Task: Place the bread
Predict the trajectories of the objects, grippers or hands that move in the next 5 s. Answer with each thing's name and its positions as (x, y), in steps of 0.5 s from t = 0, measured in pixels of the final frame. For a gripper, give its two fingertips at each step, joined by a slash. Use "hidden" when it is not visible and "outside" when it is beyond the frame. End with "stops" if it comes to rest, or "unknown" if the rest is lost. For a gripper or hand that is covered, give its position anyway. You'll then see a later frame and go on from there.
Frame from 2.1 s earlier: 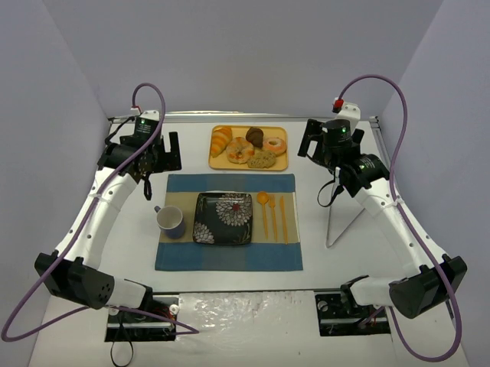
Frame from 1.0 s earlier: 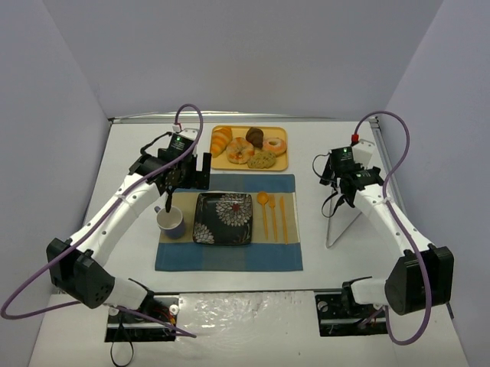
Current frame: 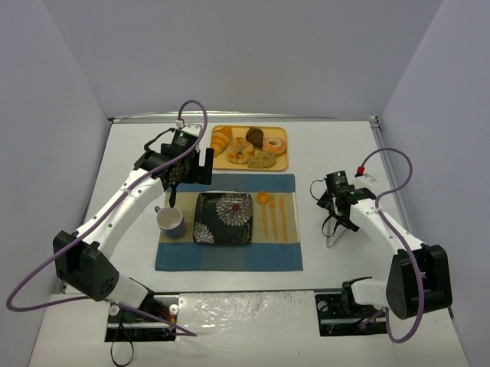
metal tongs: (342, 210) (342, 211) (340, 207) (338, 199) (333, 189) (332, 185) (331, 183) (331, 182) (332, 183) (334, 166) (325, 156)
left gripper: (165, 144)/(211, 149) (162, 145)/(207, 149) (161, 145)/(206, 148) (159, 141)/(205, 145) (158, 139)/(204, 143) (157, 137)/(203, 141) (156, 137)/(203, 141) (155, 138)/(202, 142) (154, 138)/(201, 142) stops
right gripper: (325, 195)/(359, 214) (323, 205)/(357, 223) (321, 200)/(354, 219) (319, 189)/(353, 208) (315, 180)/(349, 197) (314, 174)/(348, 191) (316, 171)/(348, 188) (325, 178)/(338, 186) (326, 178)/(340, 186) (327, 161)/(344, 168) (317, 152)/(335, 156)

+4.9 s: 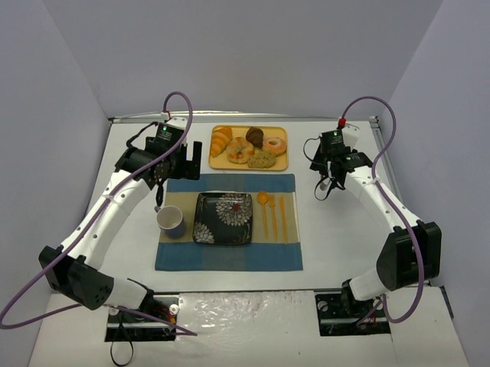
metal tongs: (331, 158) (288, 145) (269, 152) (273, 159) (273, 162) (273, 161) (274, 160) (274, 159) (256, 183) (253, 220) (252, 227)
seeded bread slice: (262, 160) (262, 160) (262, 160) (262, 160) (262, 160) (259, 159) (258, 156) (251, 145) (229, 172) (226, 214) (224, 219)
right gripper: (322, 154)/(341, 159) (286, 140)/(298, 133) (266, 144)/(281, 141) (266, 151)/(282, 150) (266, 155)/(283, 154) (268, 154)/(281, 154) (270, 153)/(282, 152) (272, 153)/(283, 148) (255, 182)/(264, 173) (252, 221)/(259, 211) (249, 226)/(256, 217)

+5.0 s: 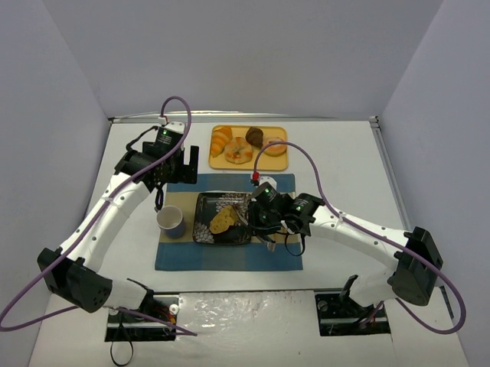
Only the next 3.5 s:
metal tongs: (252, 227) (250, 225) (265, 207) (315, 166) (325, 165) (324, 173) stops
right gripper: (249, 226)/(256, 217) (244, 225)/(255, 211) (259, 206)/(271, 196) (305, 162)/(323, 165) (316, 159)/(335, 166) (310, 163)/(342, 177) (308, 145)/(347, 160) (307, 131)/(350, 146)

